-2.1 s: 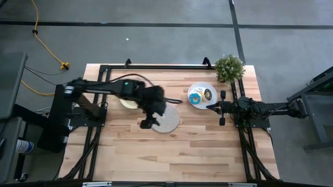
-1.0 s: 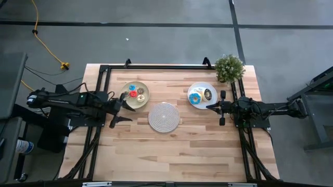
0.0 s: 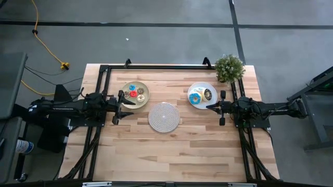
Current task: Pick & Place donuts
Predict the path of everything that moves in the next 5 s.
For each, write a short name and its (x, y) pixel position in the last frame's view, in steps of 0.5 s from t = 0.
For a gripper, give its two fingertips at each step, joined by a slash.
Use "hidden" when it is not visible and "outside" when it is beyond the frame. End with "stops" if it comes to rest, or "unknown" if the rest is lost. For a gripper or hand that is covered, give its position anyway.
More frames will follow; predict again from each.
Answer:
robot's left gripper: (136, 104)/(134, 113) (134, 104)/(133, 112) (133, 105)/(131, 113) (133, 103)/(132, 112) (132, 105)/(132, 108) stops
robot's right gripper: (206, 107)/(206, 107) (206, 107)/(206, 107) (206, 107)/(206, 107) (206, 107)/(206, 107) (206, 107)/(206, 107) (206, 107)/(206, 107) (206, 107)/(206, 107) (207, 105)/(207, 105) (210, 93)/(210, 93) (208, 95)/(208, 95) (206, 94)/(211, 93)

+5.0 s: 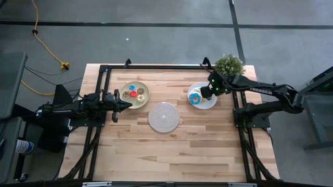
white frosted donut: (198, 93) (198, 93) (198, 93) (198, 93) (198, 94) (197, 95) (197, 95) (196, 95) (195, 95) (192, 95) (191, 92)
robot's right gripper: (206, 94)/(211, 93) (201, 94)/(208, 94) (202, 92)/(208, 93) (202, 93)/(206, 94) (203, 96)/(206, 96) (208, 97)/(211, 96) (210, 99)/(212, 96) (209, 99)/(209, 97) (206, 100)/(207, 97) (204, 101)/(204, 98) (203, 97)/(203, 94)

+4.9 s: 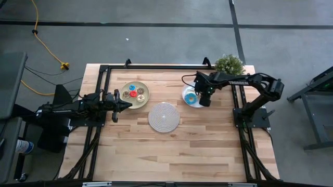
robot's right gripper: (203, 97)/(204, 95) (201, 98)/(202, 95) (200, 99)/(201, 93) (199, 99)/(202, 92) (199, 98)/(202, 90) (194, 98)/(196, 89) (189, 100)/(190, 91) (187, 100)/(189, 92) (187, 99)/(189, 93) (188, 98)/(189, 95) (187, 93)/(188, 92)

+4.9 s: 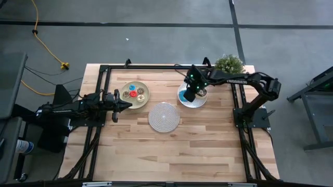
white plate: (192, 94) (192, 94) (192, 94) (192, 94) (190, 91) (188, 88) stops
blue frosted donut: (185, 96) (194, 101) (195, 103) (196, 102) (194, 98) (190, 94) stops
white frosted donut: (188, 92) (188, 93) (188, 93) (188, 93) (186, 90) (184, 86) stops
chocolate sprinkled donut: (201, 92) (201, 92) (201, 92) (201, 92) (199, 89) (196, 86) stops
robot's right gripper: (187, 94)/(187, 92) (196, 99)/(197, 98) (198, 102)/(199, 102) (199, 101)/(200, 102) (196, 99)/(197, 99) (193, 93)/(194, 94) (193, 92)/(194, 93) (192, 92)/(195, 92) (191, 90)/(195, 90) (191, 88)/(196, 86) (196, 91)/(197, 88)

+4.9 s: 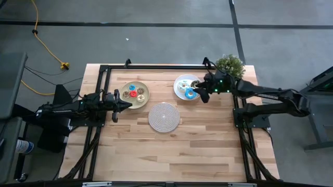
robot's right gripper: (193, 90)/(196, 86) (205, 103)/(205, 103) (211, 104)/(211, 104) (208, 104)/(208, 104) (203, 106)/(203, 106) (206, 105)/(206, 105) (212, 105)/(212, 105) (214, 105)/(214, 105) (215, 109)/(215, 109) (210, 108)/(210, 108) (210, 106)/(210, 106)

